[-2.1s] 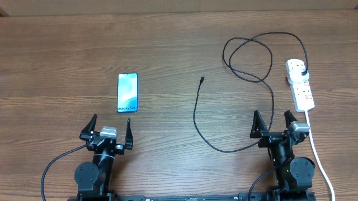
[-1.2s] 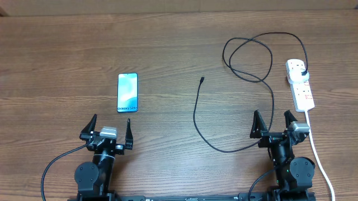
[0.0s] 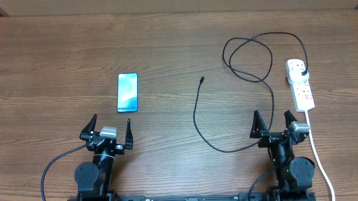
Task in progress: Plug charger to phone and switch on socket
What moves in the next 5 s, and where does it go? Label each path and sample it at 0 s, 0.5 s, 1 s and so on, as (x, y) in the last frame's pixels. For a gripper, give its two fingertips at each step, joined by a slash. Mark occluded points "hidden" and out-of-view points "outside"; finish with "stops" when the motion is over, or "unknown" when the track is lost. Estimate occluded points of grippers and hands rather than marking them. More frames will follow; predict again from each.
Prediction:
robot's left gripper: (97, 116)/(128, 119) (97, 116)/(128, 119) (97, 116)/(128, 119) (97, 116)/(128, 119) (97, 116)/(128, 119) (97, 116)/(128, 119) (97, 116)/(128, 119) (101, 114)/(131, 120) (103, 115)/(133, 120) (100, 112)/(130, 116) (97, 84)/(128, 88)

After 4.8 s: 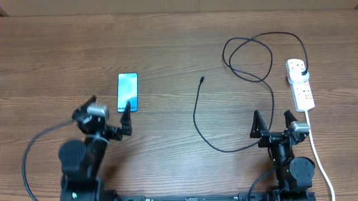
robot's left gripper: (96, 97)/(128, 102) (96, 69)/(126, 70) (102, 73)/(130, 72) (110, 89)/(132, 83) (120, 100)/(143, 97) (112, 72)/(139, 68) (108, 75)/(135, 70) (118, 91)/(143, 89) (118, 92)/(142, 92) (112, 94)/(136, 92) (114, 91)/(135, 90)

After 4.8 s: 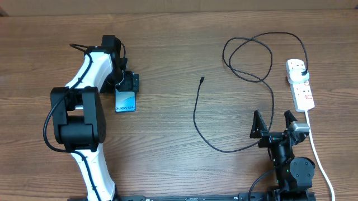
blue-screen smartphone: (125, 92) (125, 93) (124, 93) (125, 94) (126, 95) (126, 95) (126, 95) (126, 96) (125, 94) (123, 84) (120, 73)
robot's left gripper: (113, 92)/(136, 91) (114, 92)/(135, 91) (114, 94)/(134, 91) (114, 95)/(136, 90) (117, 101)/(138, 95) (117, 101)/(137, 91) (117, 101)/(135, 93) (117, 101)/(135, 93) (117, 100)/(134, 94) (115, 91)/(133, 84) (112, 77)/(130, 70)

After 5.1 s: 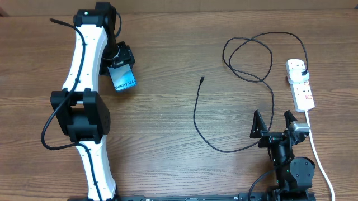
blue-screen smartphone: (120, 71) (124, 66) (137, 66) (139, 69) (144, 69) (152, 64) (159, 59) (163, 56) stops
robot's left gripper: (111, 74)/(130, 67) (117, 69)/(135, 60) (131, 70)/(147, 58) (134, 74)/(149, 60) (139, 76)/(153, 60) (149, 73)/(159, 54) (156, 69)/(163, 48) (161, 65)/(166, 42) stops
robot's right gripper: (257, 112)/(286, 112) (257, 112)/(286, 112) (257, 112)/(286, 112) (257, 112)/(286, 112) (257, 112)/(286, 112) (257, 112)/(286, 112) (257, 112)/(286, 112) (257, 112)/(286, 112) (258, 111)/(285, 112) (255, 109)/(280, 112) (256, 97)/(283, 102)

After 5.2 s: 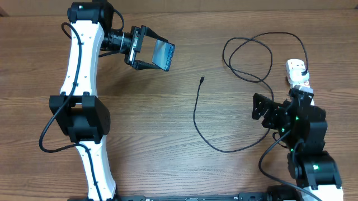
blue-screen smartphone: (163, 55) (163, 55) (163, 55) (162, 58) (157, 67) (156, 74) (158, 75) (158, 75) (164, 78) (168, 80) (169, 80)
robot's left gripper: (161, 65)/(166, 42) (161, 65)/(166, 42) (161, 64)/(166, 42) (159, 66)/(165, 44) (152, 77)/(161, 58) (149, 82)/(158, 65) (151, 82)/(160, 65) (151, 83)/(161, 65) (160, 85)/(170, 69) stops
robot's right gripper: (255, 95)/(282, 101) (253, 94)/(281, 98) (246, 91)/(272, 94) (232, 76)/(252, 81) (209, 69)/(225, 74) (186, 72)/(199, 78) (175, 74)/(184, 82) (172, 73)/(180, 80) (167, 77)/(174, 83) (169, 77)/(173, 81) (169, 77)/(172, 80)

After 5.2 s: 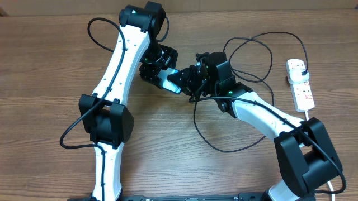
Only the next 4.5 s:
blue-screen smartphone: (169, 80) (169, 79) (170, 78) (172, 75) (185, 68) (198, 48) (211, 25) (202, 26) (198, 25) (197, 26)
robot's left gripper: (162, 86)/(172, 69) (162, 86)/(172, 69) (160, 88)/(173, 67) (161, 83)/(177, 60) (173, 57)/(193, 41) (185, 43)/(197, 24) (190, 29)/(199, 8) (196, 24)/(200, 14) (198, 20)/(199, 17) (198, 20)/(199, 19)
robot's right gripper: (170, 78)/(171, 80) (170, 77)/(171, 78) (171, 77)/(171, 77) (174, 75)/(175, 75) (189, 74)/(189, 74) (210, 43)/(210, 43) (214, 31)/(214, 31) (204, 31)/(204, 31) (201, 31)/(201, 31) (202, 27)/(200, 34)

